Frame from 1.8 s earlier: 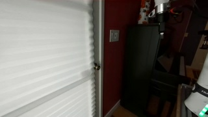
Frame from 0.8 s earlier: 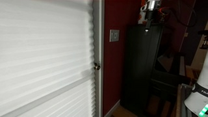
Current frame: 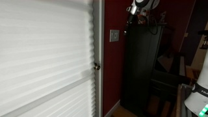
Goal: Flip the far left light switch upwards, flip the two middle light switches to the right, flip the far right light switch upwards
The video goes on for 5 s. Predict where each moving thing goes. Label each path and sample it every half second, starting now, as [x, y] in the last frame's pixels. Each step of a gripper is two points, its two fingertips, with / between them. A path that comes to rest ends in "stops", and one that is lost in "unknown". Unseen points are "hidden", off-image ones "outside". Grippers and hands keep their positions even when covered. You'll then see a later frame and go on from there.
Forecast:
gripper: [126, 34]/[124, 35] [118, 34]/[118, 34] [115, 35]/[115, 35] [113, 35]/[113, 35] [113, 35]/[113, 35] [115, 37]/[115, 37] [120, 35]/[120, 35] [120, 34]/[120, 34] [118, 34]/[117, 34] stops

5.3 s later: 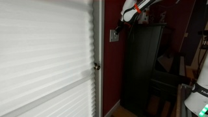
gripper: [117, 35]/[117, 35] [118, 37]/[118, 37] [119, 39]/[119, 39] [117, 39]/[117, 39] [116, 39]/[116, 39] [116, 39]/[116, 39] [116, 39]/[116, 39] [117, 40]/[117, 40] [121, 38]/[121, 38] [120, 34]/[120, 34] [119, 35]/[119, 35]

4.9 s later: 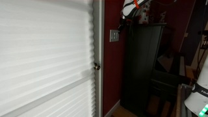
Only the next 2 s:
gripper: [119, 34]/[119, 34] [118, 35]/[118, 35] [119, 38]/[119, 38] [128, 34]/[127, 34] [134, 21]/[130, 20]

